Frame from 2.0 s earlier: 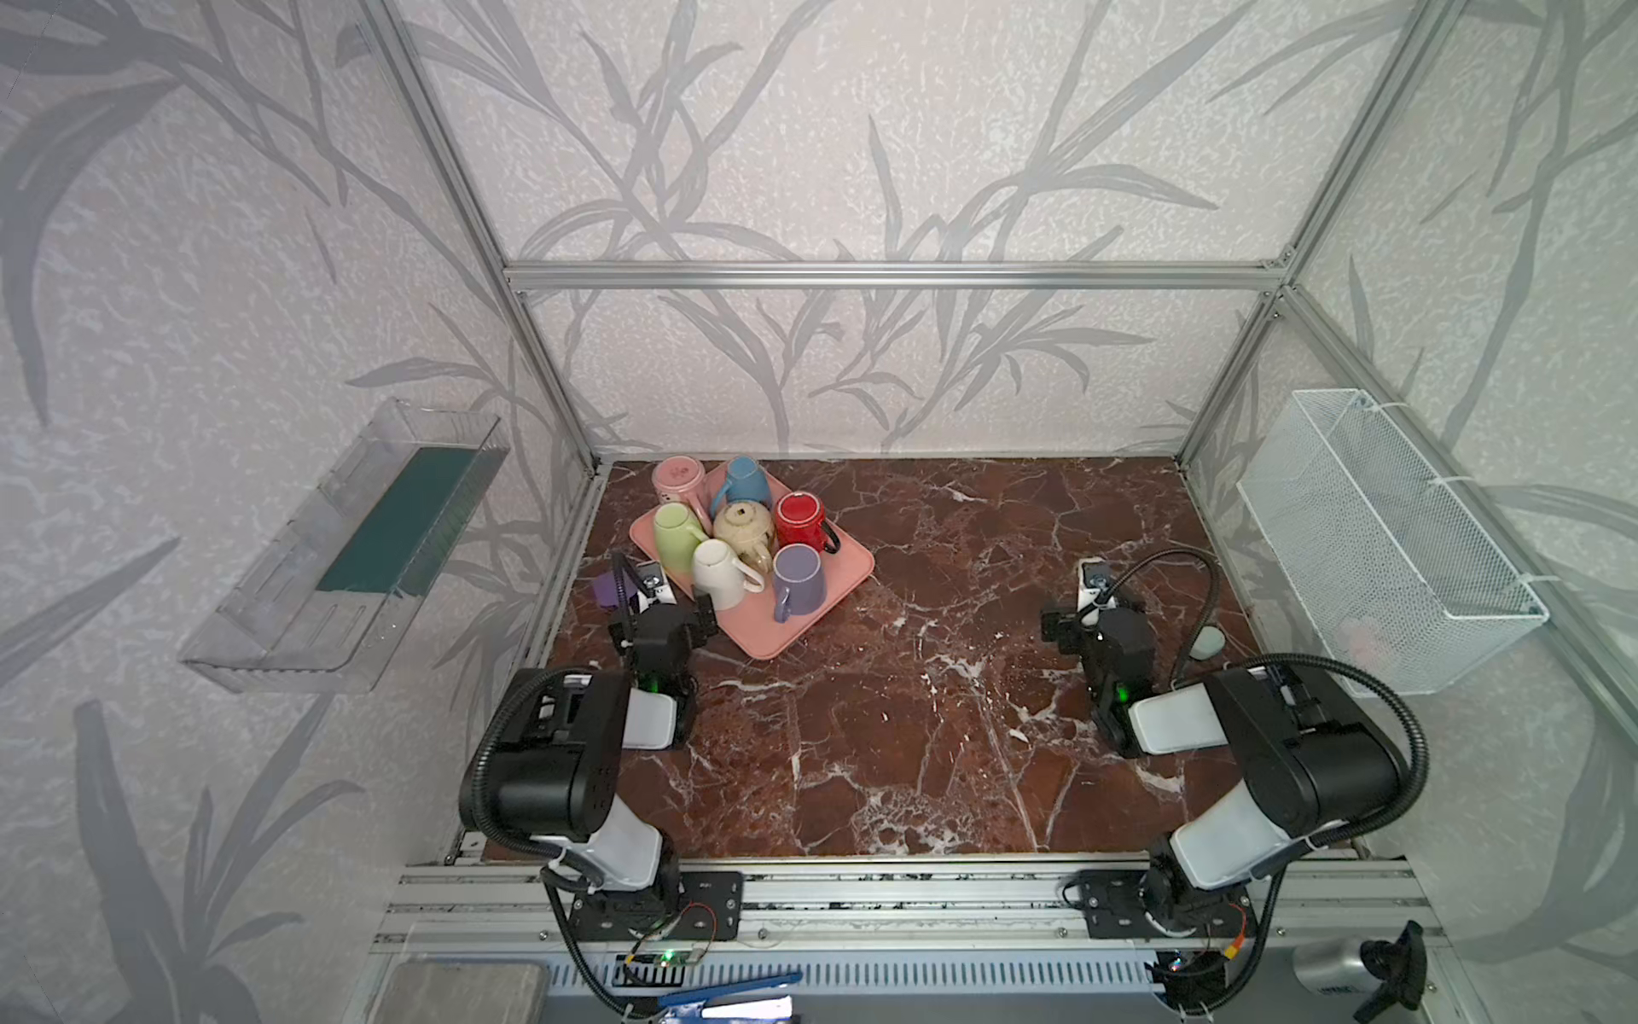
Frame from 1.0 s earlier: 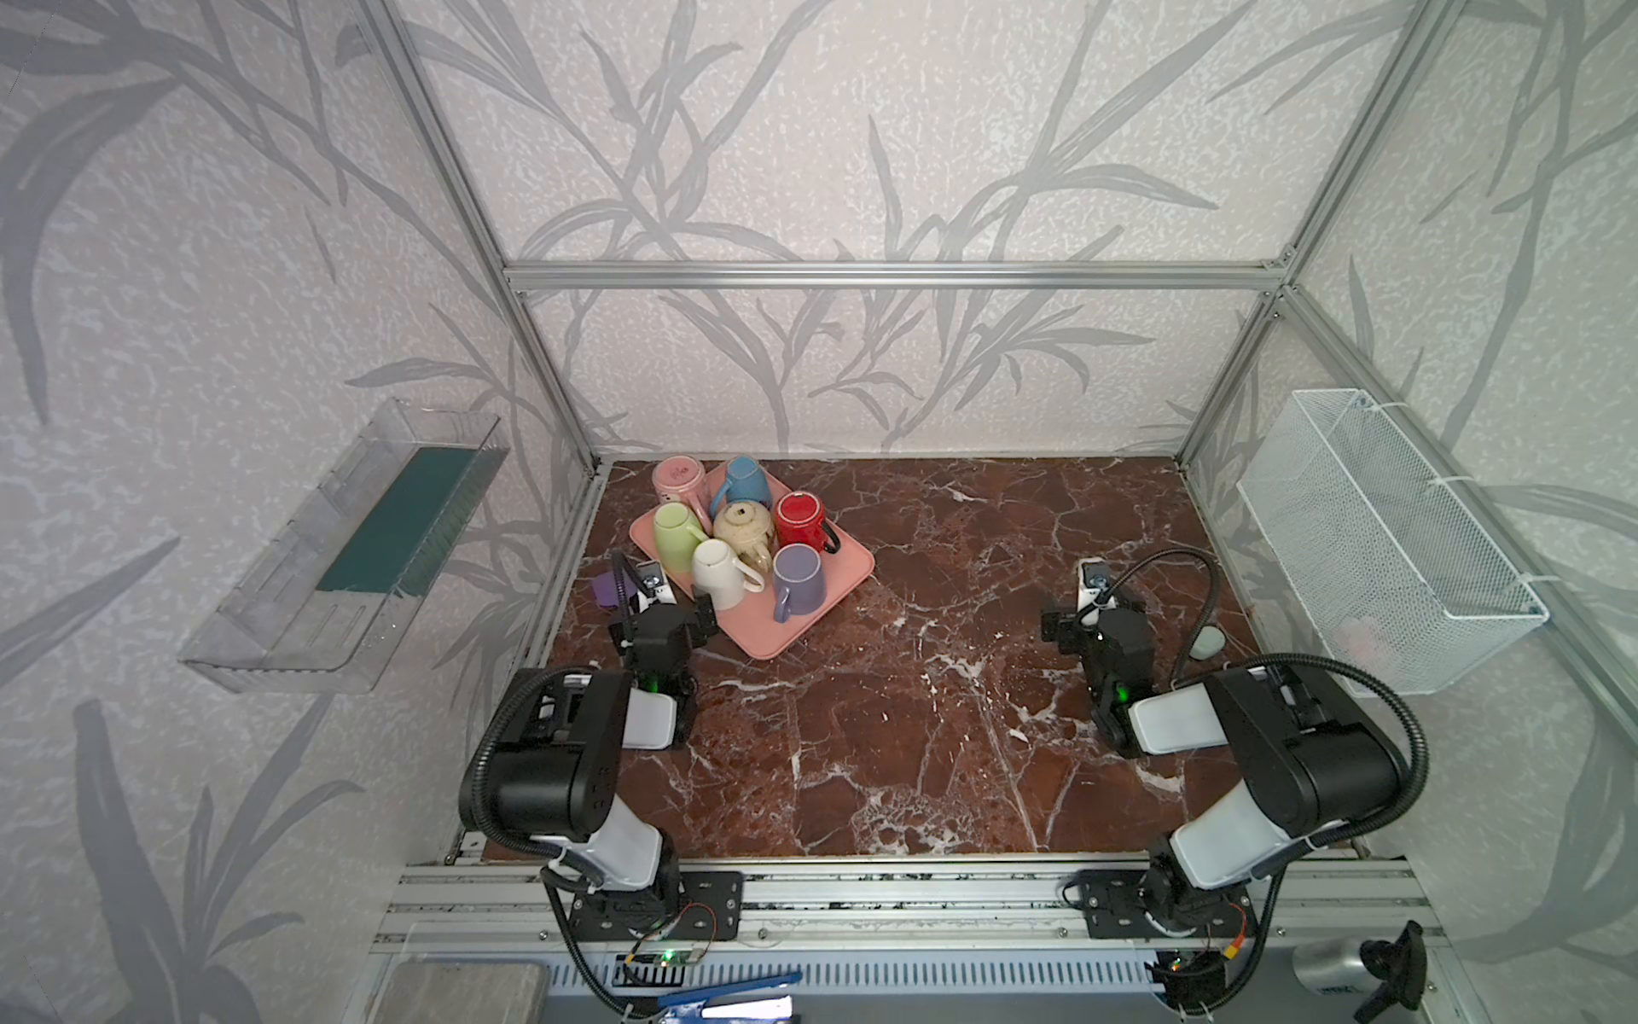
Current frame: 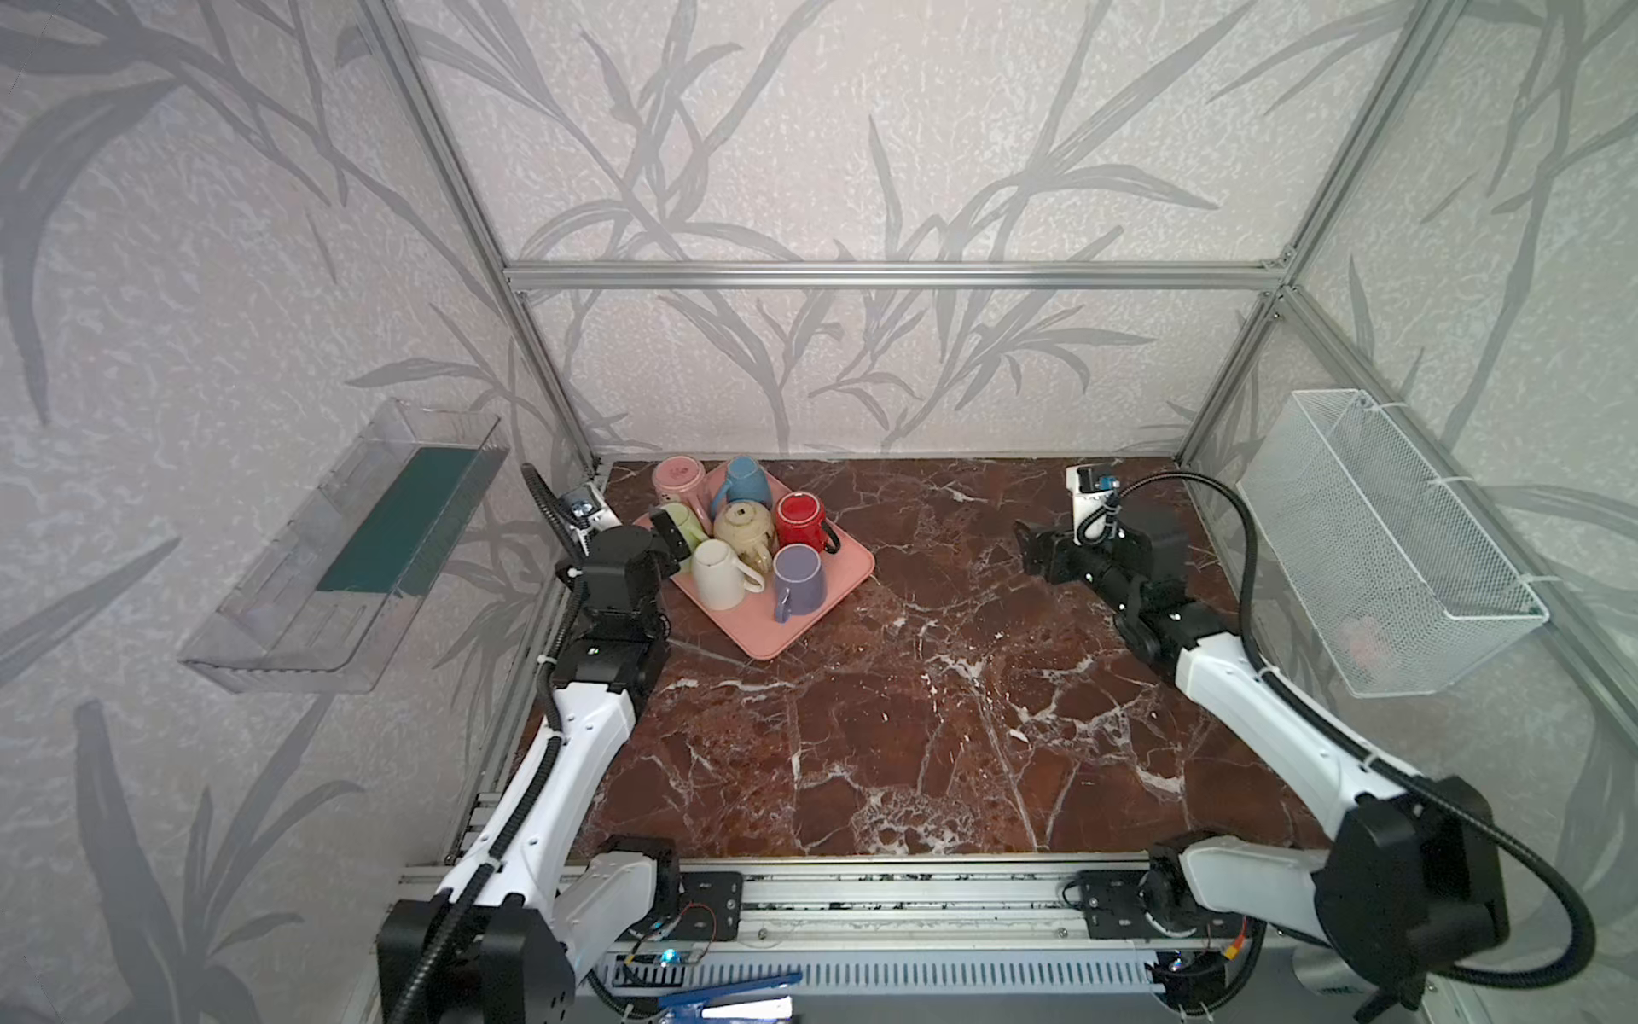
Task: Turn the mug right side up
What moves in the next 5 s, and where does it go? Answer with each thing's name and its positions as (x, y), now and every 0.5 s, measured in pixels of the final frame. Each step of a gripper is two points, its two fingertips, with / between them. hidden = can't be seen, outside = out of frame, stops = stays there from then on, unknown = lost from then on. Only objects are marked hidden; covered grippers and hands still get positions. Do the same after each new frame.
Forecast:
pink tray: (752, 563) (752, 563) (752, 563) (752, 563) (752, 563) (763, 567) (776, 572) (821, 589) (871, 617) (881, 642) (878, 658)
white mug: (722, 573) (722, 573) (722, 573) (722, 573) (722, 573) (734, 580) (749, 588) (796, 607) (839, 632) (843, 652) (832, 666)
light green mug: (678, 538) (678, 538) (678, 538) (678, 538) (678, 538) (689, 542) (703, 548) (751, 565) (800, 584) (810, 598) (807, 606)
pink mug: (681, 486) (681, 486) (681, 486) (681, 486) (681, 486) (691, 491) (704, 497) (751, 512) (806, 528) (821, 543) (825, 553)
blue mug: (742, 484) (742, 484) (742, 484) (742, 484) (742, 484) (752, 488) (765, 494) (813, 511) (868, 534) (885, 555) (888, 570)
beige teapot: (745, 532) (745, 532) (745, 532) (745, 532) (745, 532) (756, 537) (770, 543) (818, 561) (866, 586) (877, 607) (873, 622)
red mug: (801, 522) (801, 522) (801, 522) (801, 522) (801, 522) (812, 527) (826, 533) (876, 553) (928, 585) (939, 615) (936, 638)
purple mug: (799, 579) (799, 579) (799, 579) (799, 579) (799, 579) (811, 584) (826, 591) (876, 615) (924, 649) (925, 680) (911, 705)
left gripper: (594, 525)/(671, 515) (627, 570)/(683, 567) (647, 587)/(685, 585) (658, 589)/(691, 605) (668, 591)/(697, 626) (672, 595)/(701, 633) (675, 600)/(703, 638) (693, 621)/(715, 654) (724, 637)/(738, 664) (748, 628)/(756, 650) (766, 614)/(771, 631)
right gripper: (1019, 527)/(1029, 568) (913, 569)/(918, 596) (886, 572)/(891, 592) (878, 564)/(882, 582) (869, 557)/(872, 573) (879, 559)/(880, 575) (893, 564)/(893, 579) (944, 589)/(944, 604) (997, 632)/(994, 648) (1004, 672)/(1002, 687) (1000, 704)/(997, 720)

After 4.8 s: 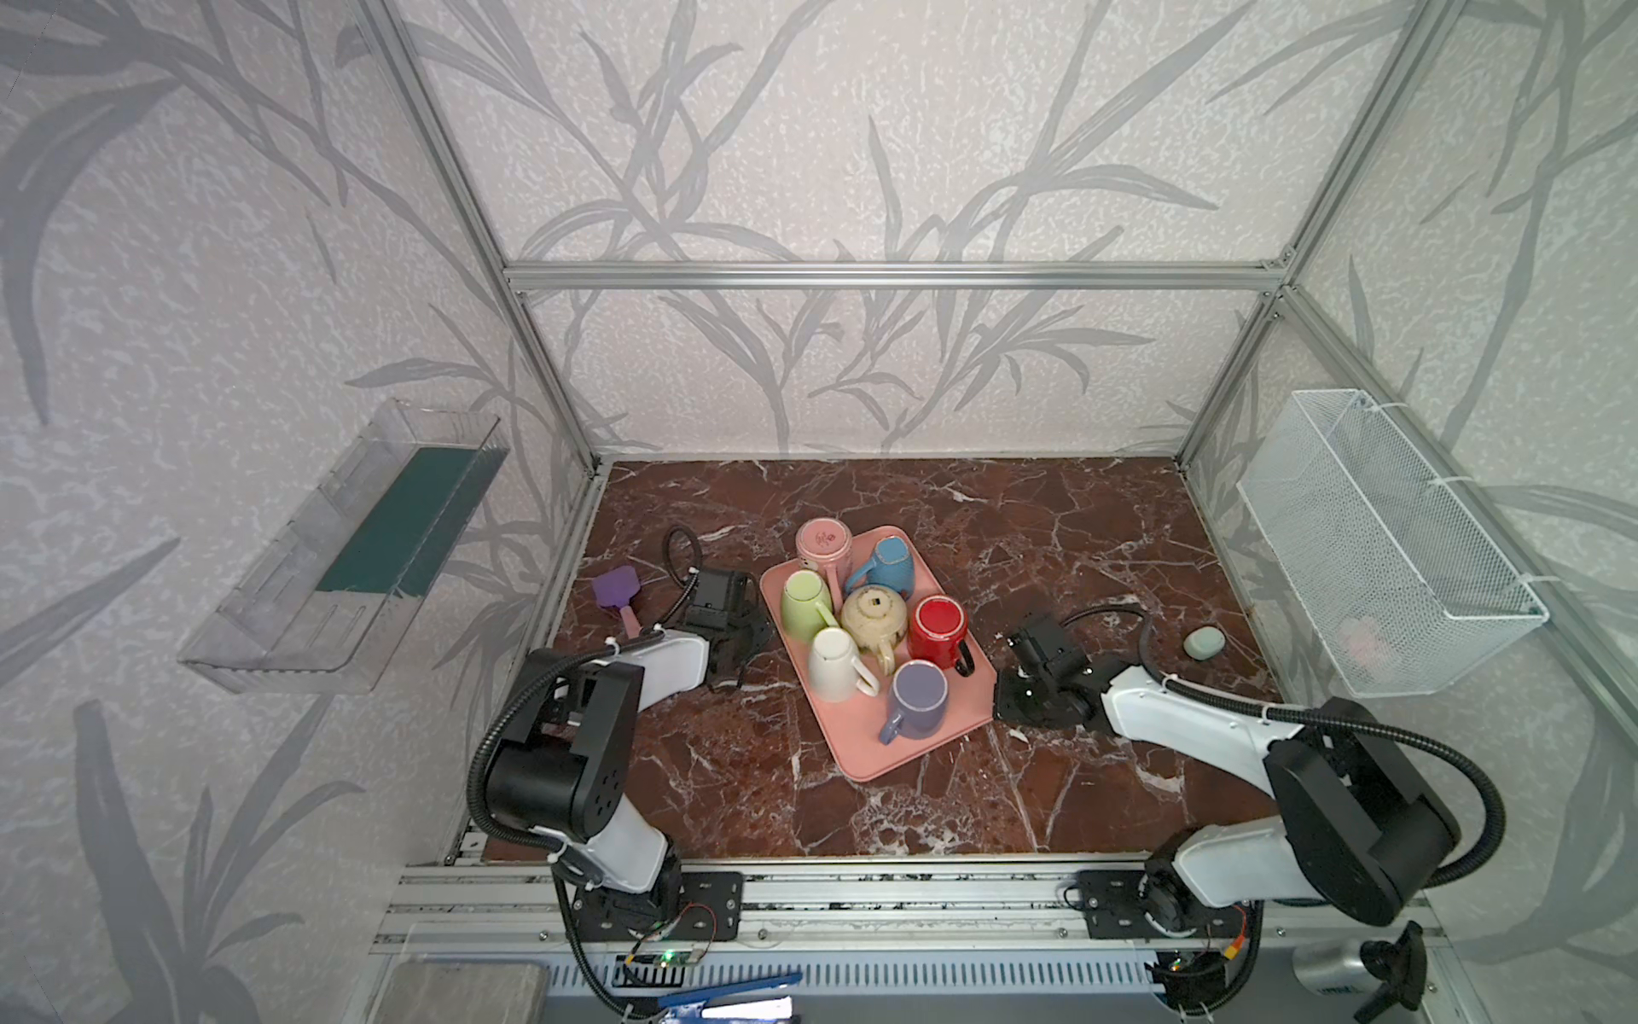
pink tray: (878, 655) (878, 663) (884, 664) (896, 662) (901, 660) (901, 660) (901, 660) (901, 660) (902, 668) (905, 683) (906, 690)
light green mug: (809, 604) (803, 608) (810, 606) (827, 598) (834, 594) (834, 594) (834, 594) (834, 594) (837, 601) (841, 613) (842, 618)
pink mug: (824, 550) (826, 556) (836, 555) (857, 550) (868, 548) (868, 548) (868, 548) (868, 548) (871, 554) (876, 566) (878, 570)
blue mug: (888, 566) (888, 577) (897, 581) (916, 583) (924, 584) (924, 584) (924, 584) (924, 584) (927, 591) (933, 604) (934, 608)
beige teapot: (875, 620) (870, 627) (874, 630) (887, 628) (893, 627) (893, 627) (893, 627) (893, 627) (895, 635) (898, 649) (900, 654)
red mug: (939, 632) (932, 647) (935, 654) (947, 658) (952, 660) (952, 660) (952, 660) (951, 662) (952, 673) (956, 690) (957, 695)
purple mug: (916, 699) (903, 714) (900, 719) (904, 718) (906, 717) (906, 717) (906, 717) (906, 717) (907, 727) (910, 743) (911, 749)
left gripper: (765, 617)/(770, 635) (767, 610)/(772, 626) (777, 598)/(782, 613) (797, 588)/(802, 602) (806, 589)/(811, 604) (809, 600)/(814, 617) (812, 608)/(816, 625) (813, 613)/(815, 627) (813, 625)/(816, 635) (818, 636)/(820, 646) (820, 636)/(823, 650)
right gripper: (998, 696)/(996, 712) (1002, 715)/(999, 734) (1017, 679)/(1013, 699) (1013, 632)/(1009, 651) (996, 609)/(993, 627) (983, 608)/(982, 626) (974, 607)/(975, 624) (973, 610)/(975, 623) (976, 623)/(978, 633) (981, 640)/(984, 650) (985, 642)/(988, 655)

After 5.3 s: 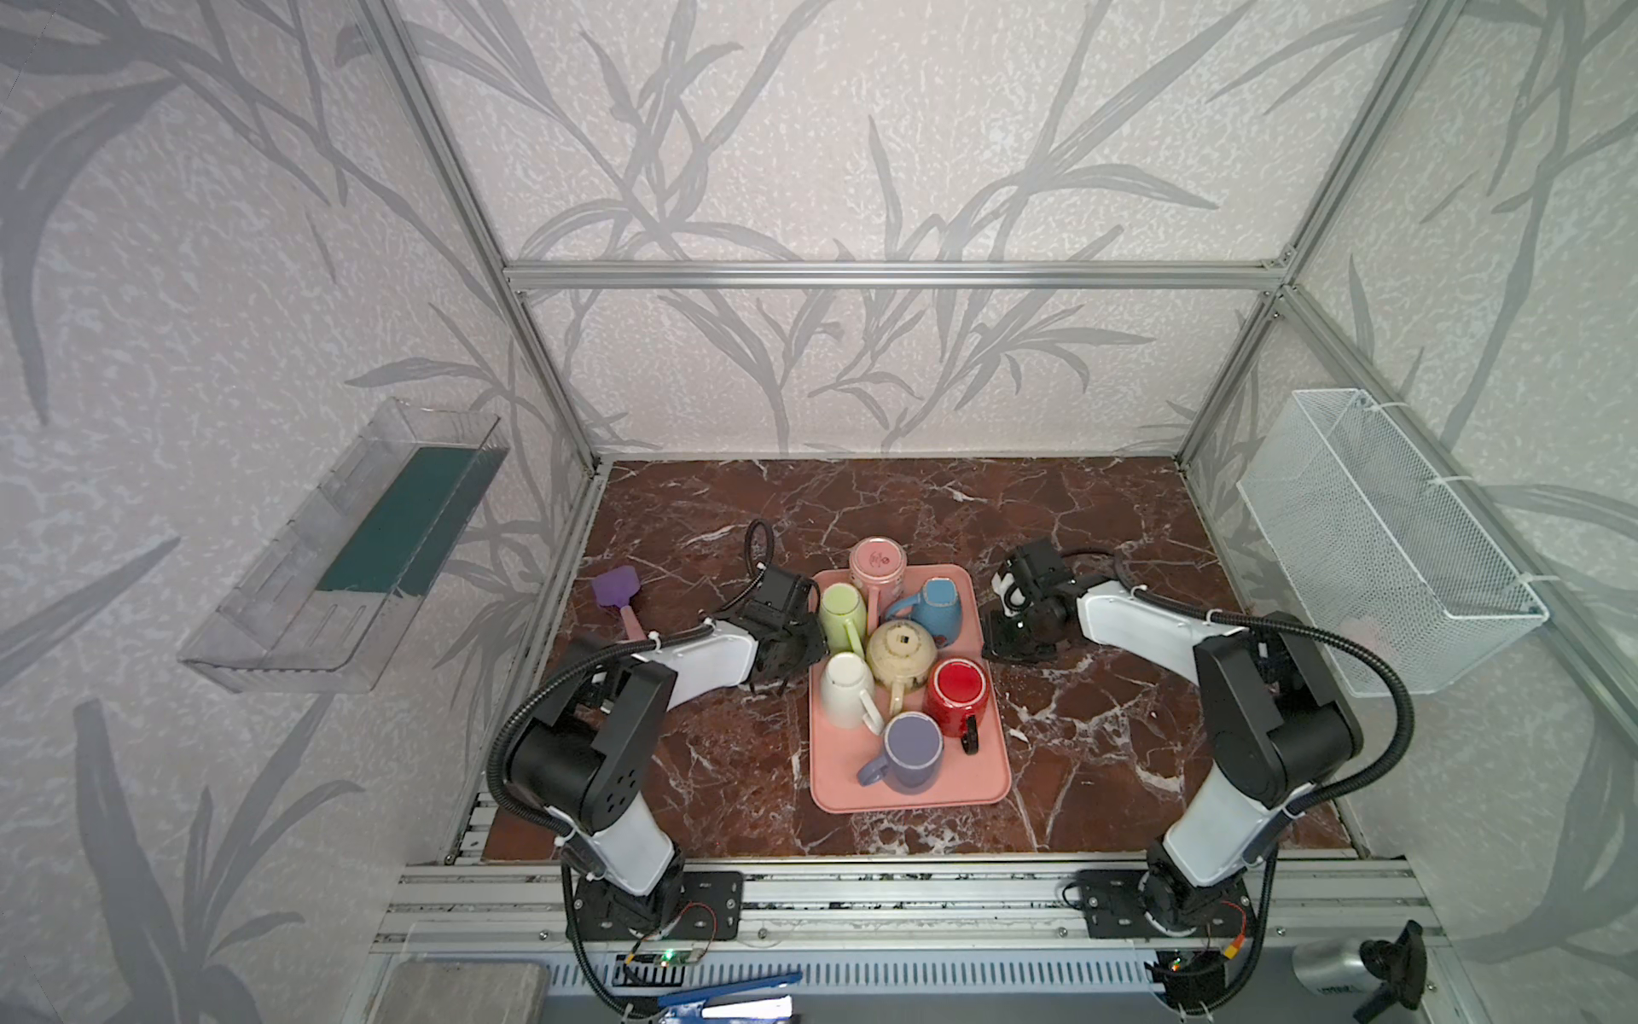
white mug: (847, 689) (847, 689) (847, 689) (847, 689) (847, 689) (847, 689) (847, 689) (846, 687) (845, 684) (859, 659) (897, 629)
left gripper: (822, 632)/(824, 650) (794, 609)/(800, 640) (779, 598)/(792, 643) (761, 629)/(759, 683) (730, 637)/(733, 696) (734, 637)/(737, 696) (734, 637)/(737, 696) (736, 637)/(739, 695) (739, 637)/(742, 694) (763, 632)/(760, 685) (791, 618)/(785, 666)
right gripper: (988, 637)/(990, 655) (996, 618)/(1001, 640) (937, 648)/(961, 681) (883, 683)/(914, 718) (846, 695)/(880, 728) (840, 703)/(873, 734) (842, 702)/(868, 728) (852, 704)/(868, 722) (857, 699)/(872, 717) (888, 680)/(900, 695) (917, 660)/(926, 672)

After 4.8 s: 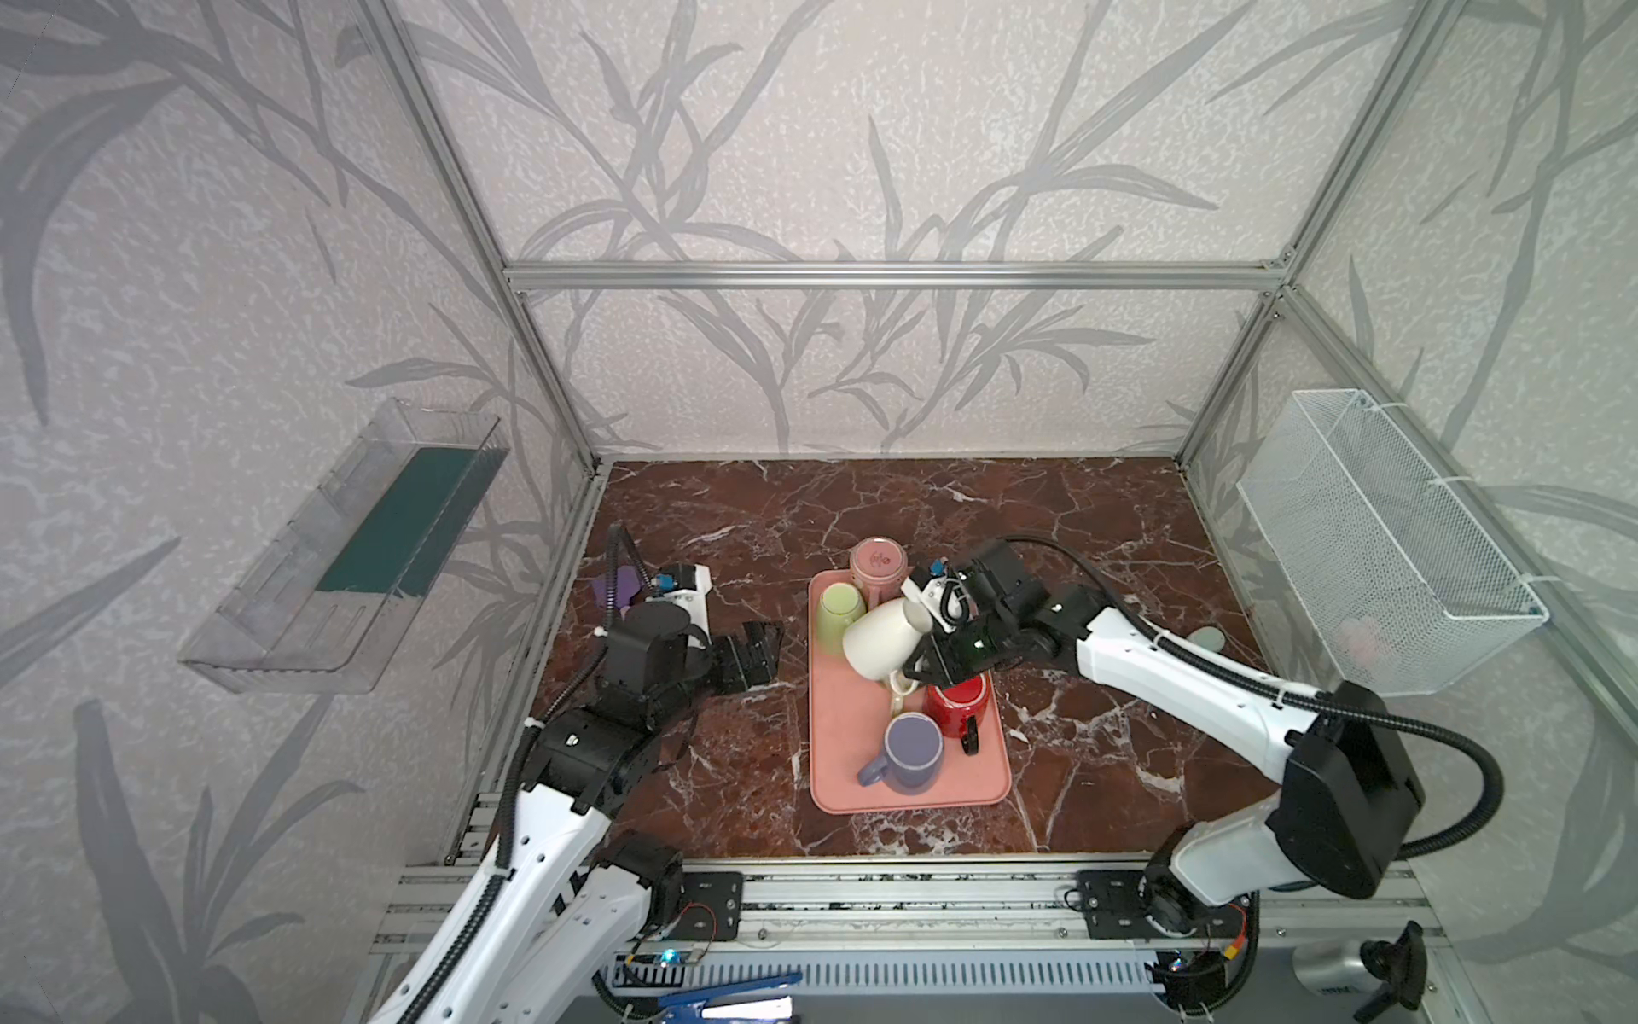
white mug: (883, 640) (926, 607) (917, 585) (908, 564) (900, 547) (895, 544) (890, 547) (882, 561) (864, 582) (841, 594) (800, 582)
left gripper: (778, 622)/(775, 673) (816, 609)/(804, 650) (842, 600)/(828, 637) (867, 591)/(852, 624) (889, 583)/(874, 613) (892, 582)/(880, 606) (889, 587)/(880, 603) (880, 604)/(873, 617) (859, 624)/(854, 638) (838, 633)/(833, 649) (804, 621)/(801, 638)
right gripper: (909, 668)/(919, 681) (934, 643)/(942, 655) (928, 621)/(934, 635) (921, 599)/(927, 614) (912, 583)/(917, 598) (905, 579)/(910, 594) (900, 581)/(905, 596) (891, 593)/(898, 612) (878, 605)/(894, 627) (875, 611)/(895, 634) (875, 622)/(896, 647)

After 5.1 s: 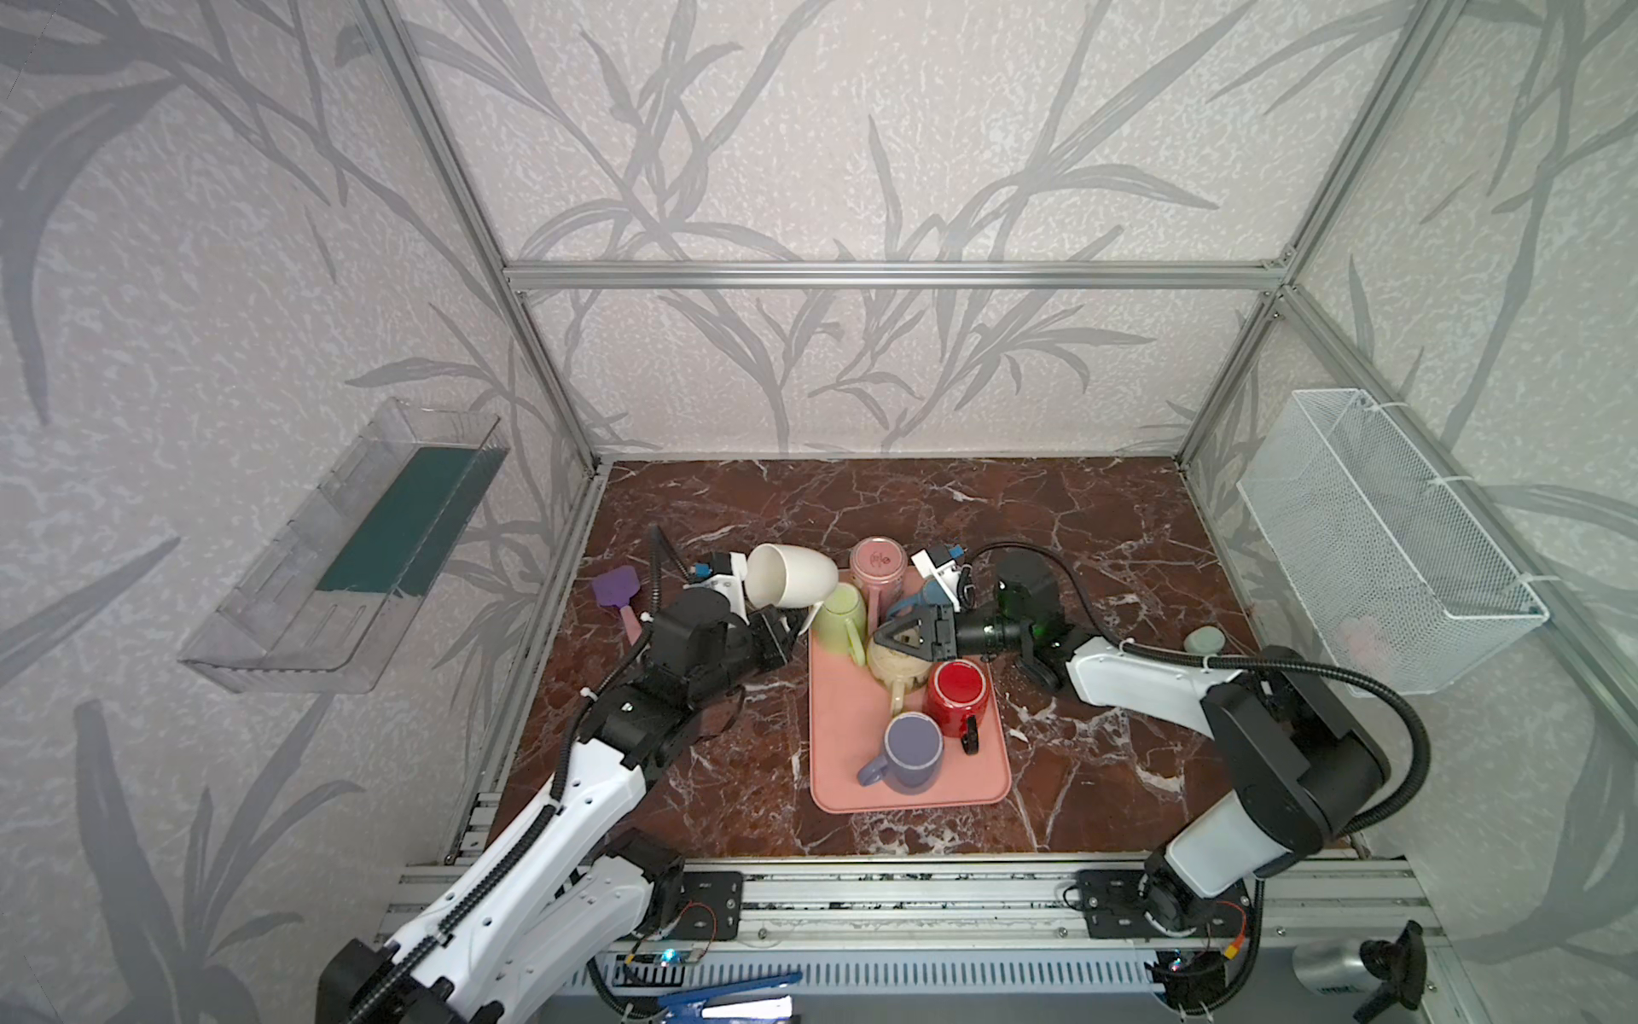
white mug: (791, 579) (742, 553) (705, 521) (686, 492) stops
left gripper: (796, 617)/(793, 635) (749, 583)/(753, 603) (723, 545)/(732, 560) (701, 515)/(714, 520) (699, 515)/(714, 517) (686, 515)/(701, 515) (688, 516)/(703, 515) (687, 517)/(710, 513) (682, 507)/(724, 496) (693, 471)/(731, 461) (704, 520)/(725, 531)
right gripper: (875, 625)/(896, 650) (890, 650)/(917, 680) (912, 659)/(942, 696) (919, 660)/(952, 701) (916, 660)/(947, 699) (906, 666)/(937, 701) (904, 668)/(935, 703) (904, 668)/(934, 704) (904, 668)/(934, 702) (904, 646)/(932, 677) (873, 640)/(903, 674)

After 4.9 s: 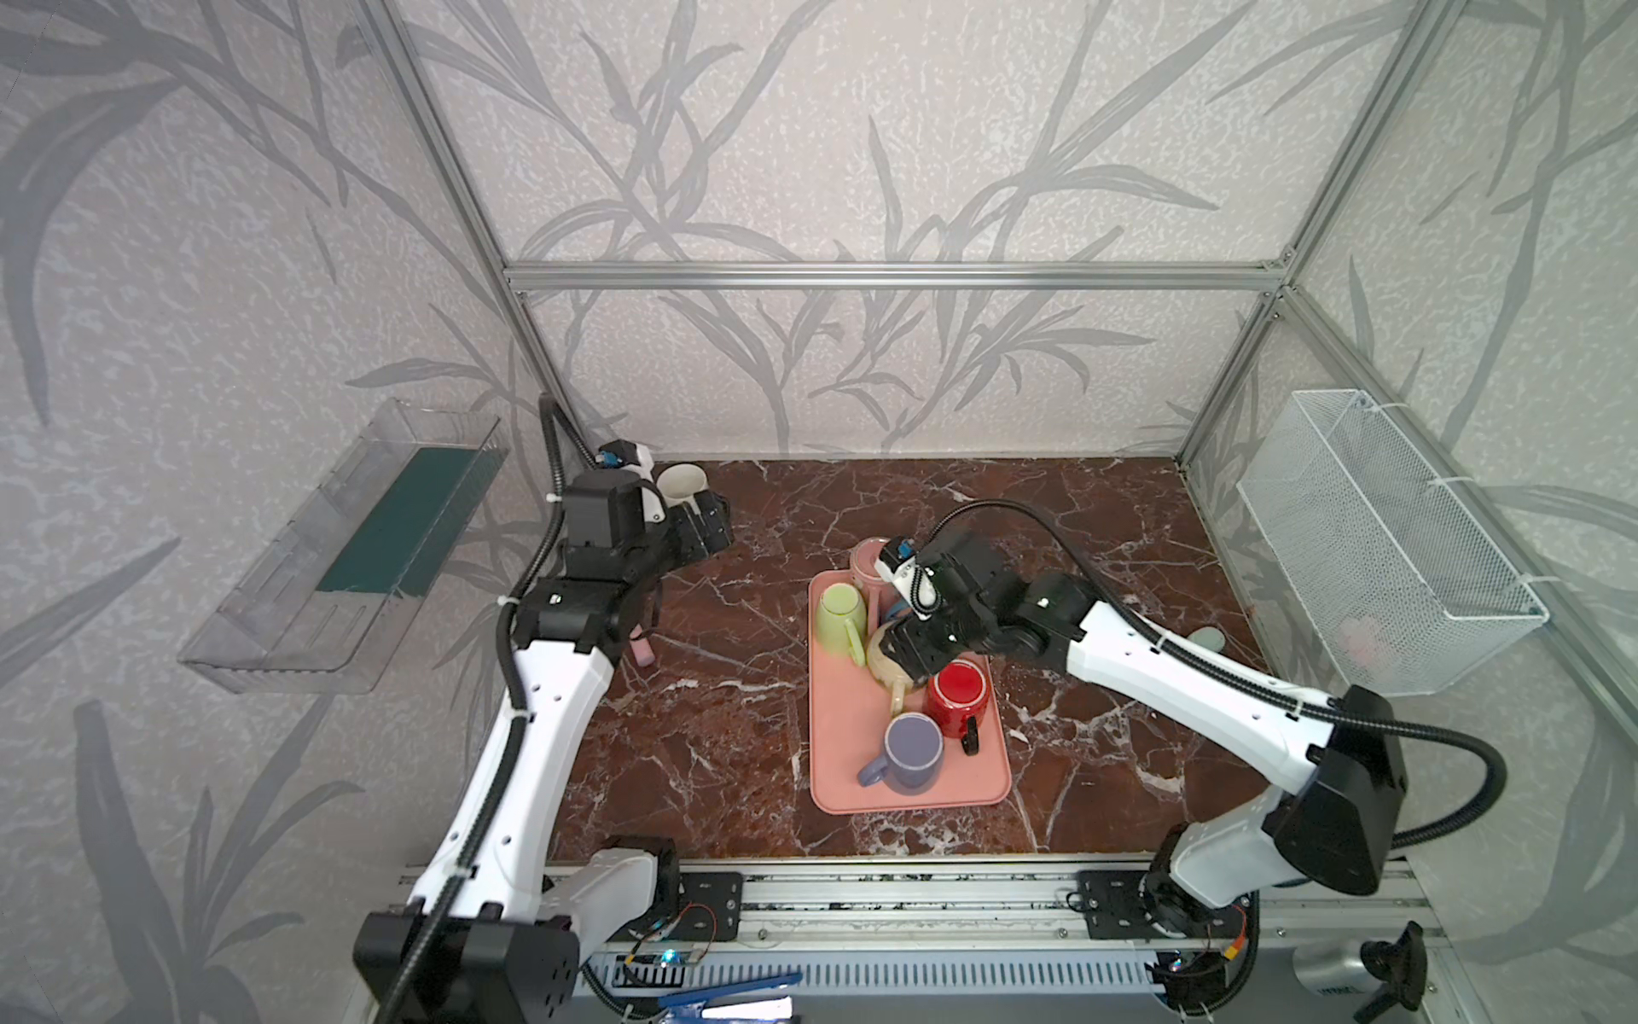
light green mug: (842, 620) (842, 620) (842, 620) (841, 618) (838, 615) (835, 614) (831, 613) (849, 604) (888, 591) (929, 564) (922, 542)
left gripper: (699, 504)/(724, 507) (727, 581)/(729, 627) (736, 596)/(737, 645) (741, 605)/(741, 656) (742, 607)/(742, 658) (742, 607)/(742, 658) (742, 607)/(742, 658) (744, 607)/(744, 658) (766, 609)/(758, 656) (806, 599)/(785, 643) (843, 588)/(811, 634)
right gripper: (880, 643)/(911, 676) (842, 632)/(873, 666) (829, 632)/(858, 664) (826, 634)/(851, 662) (833, 641)/(850, 659) (839, 647)/(851, 660) (841, 644)/(854, 659) (867, 638)/(879, 653) (908, 627)/(921, 643) (939, 602)/(950, 617) (928, 582)/(938, 598)

